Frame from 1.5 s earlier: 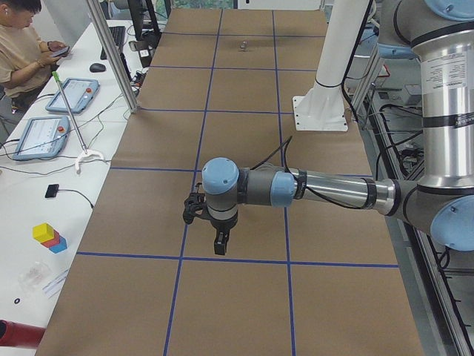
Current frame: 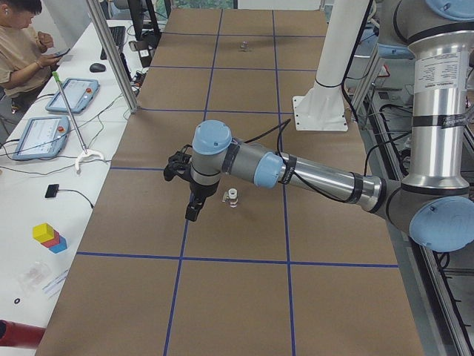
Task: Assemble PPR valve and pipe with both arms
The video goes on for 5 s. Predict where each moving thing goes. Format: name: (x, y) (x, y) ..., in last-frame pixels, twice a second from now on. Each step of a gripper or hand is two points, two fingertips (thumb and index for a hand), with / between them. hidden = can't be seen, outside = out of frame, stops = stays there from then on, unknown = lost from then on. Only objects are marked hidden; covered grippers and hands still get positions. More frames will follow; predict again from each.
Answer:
white PPR valve: (232, 197) (232, 197) (232, 197) (232, 197) (232, 197) (232, 197) (230, 191) (222, 160) (219, 137) (221, 122) (223, 108)
dark smartphone: (61, 53) (61, 53) (61, 54) (61, 54) (60, 54) (60, 54) (61, 54) (61, 54) (63, 54) (67, 56) (72, 57)
hand on the left: (58, 54)/(64, 57) (58, 54)/(63, 57) (58, 55)/(63, 58) (58, 55)/(63, 58) (55, 54)/(62, 57) (53, 53)/(62, 57) (54, 53)/(62, 58) (56, 54)/(63, 58) (56, 56)/(62, 60) (56, 60)/(60, 64) (56, 65)/(58, 68)
hand on the right: (49, 42)/(53, 44) (52, 42)/(56, 45) (54, 42)/(60, 45) (57, 43)/(63, 46) (43, 37)/(44, 36) (32, 31)/(29, 27) (33, 31)/(31, 27) (50, 40)/(53, 41) (59, 47)/(65, 50) (59, 51)/(64, 53) (59, 56)/(64, 57)
robot's left gripper: (193, 218)/(206, 196) (202, 203)/(211, 182) (219, 201)/(223, 182) (228, 202)/(231, 184) (230, 206)/(233, 188) (232, 205)/(235, 190) (233, 198)/(235, 190) (225, 172)/(227, 164) (222, 131)/(223, 124) (222, 110)/(222, 105) (224, 106)/(225, 101)

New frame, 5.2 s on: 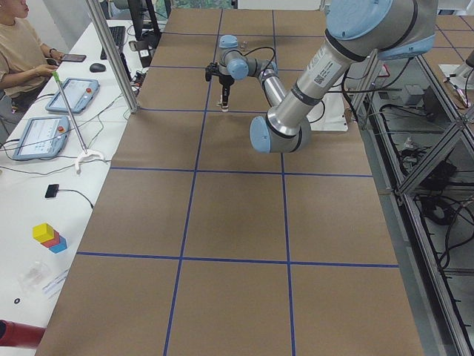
hand on the left: (56, 66)/(58, 70) (38, 68)/(41, 72) outside outside outside outside outside outside (53, 59)/(57, 65) (60, 58)/(65, 64) (71, 58)/(77, 62)
hand on the right: (59, 57)/(64, 58) (45, 51)/(48, 54) outside outside outside outside (53, 54)/(59, 56) (56, 54)/(62, 56) (59, 54)/(65, 56) stops
robot's left gripper: (225, 106)/(226, 101) (228, 106)/(229, 101) (228, 106)/(230, 101) (228, 107)/(230, 100) (228, 98)/(231, 86) (223, 107)/(229, 95) (199, 136)/(210, 123) (186, 156)/(201, 144) stops
robot's right gripper: (232, 6)/(229, 0) (232, 7)/(229, 0) (232, 7)/(229, 0) (232, 7)/(229, 0) (232, 7)/(229, 1) (233, 10)/(230, 4) (233, 22)/(230, 17) (239, 36)/(237, 30) (243, 46)/(240, 40) (244, 49)/(241, 44) (243, 48)/(242, 46)

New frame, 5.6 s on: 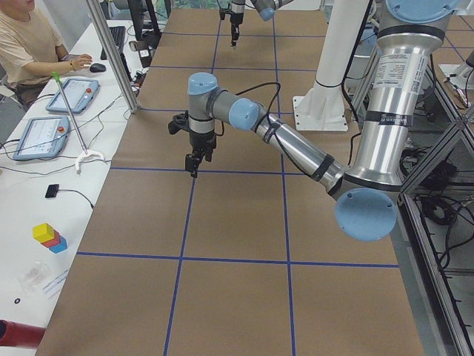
small metal pipe fitting: (233, 45) (227, 51) (221, 56) (225, 72) (226, 82) (227, 90) (226, 91) stops
hand on the left: (84, 58)/(92, 60) (90, 61)/(99, 64) (96, 63)/(105, 67) stops
robot's left gripper: (194, 177)/(207, 163) (187, 202)/(198, 181) (189, 217)/(199, 194) stops
robot's right gripper: (232, 47)/(232, 45) (220, 49)/(220, 47) (220, 56)/(221, 55) (224, 72)/(225, 69) (226, 86)/(227, 83) (226, 91)/(227, 88) stops

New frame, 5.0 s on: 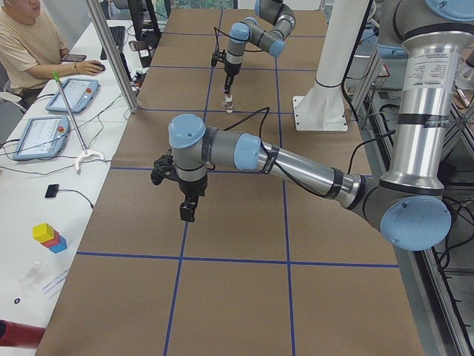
robot's right gripper: (226, 94)/(227, 91) (226, 94)/(227, 91) (226, 95)/(227, 92) (226, 95)/(227, 92) (227, 95)/(227, 92) (226, 95)/(227, 92) (226, 96)/(228, 90) (226, 96)/(228, 90) (226, 95)/(228, 89) (226, 91)/(228, 82) (220, 76)/(222, 67)

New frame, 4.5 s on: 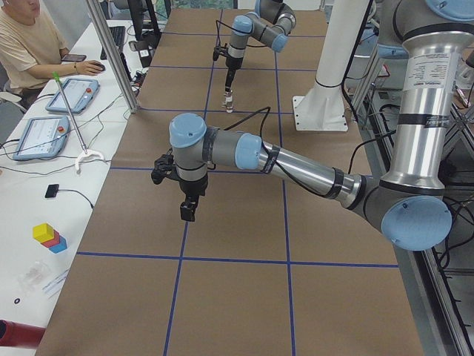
dark smartphone: (73, 58) (73, 58) (73, 58) (73, 58) (72, 57) (69, 57) (69, 54) (70, 48) (71, 41) (75, 38) (78, 37)
hand on the left: (96, 63)/(105, 67) (95, 63)/(104, 67) (84, 62)/(92, 67) (67, 61)/(72, 66) (61, 60)/(65, 65) (61, 60)/(66, 65) (60, 56)/(64, 58) (57, 45)/(59, 43) (54, 34)/(54, 27) (57, 50)/(60, 48) (59, 59)/(64, 62)
hand on the right: (61, 56)/(66, 56) (61, 56)/(66, 56) (60, 56)/(65, 55) (60, 55)/(65, 55) (58, 55)/(64, 54) (56, 54)/(63, 53) (56, 51)/(64, 49) (59, 44)/(68, 41) (61, 37)/(71, 33) (65, 35)/(75, 31) (67, 35)/(77, 30)
robot's left gripper: (191, 220)/(201, 196) (193, 223)/(203, 199) (194, 233)/(204, 209) (201, 246)/(210, 221) (207, 251)/(214, 226) (212, 258)/(219, 232) stops
robot's right gripper: (226, 92)/(228, 83) (220, 77)/(223, 68) (214, 52)/(214, 44) (215, 31)/(213, 23) (228, 16)/(225, 8) (241, 10)/(239, 2) stops

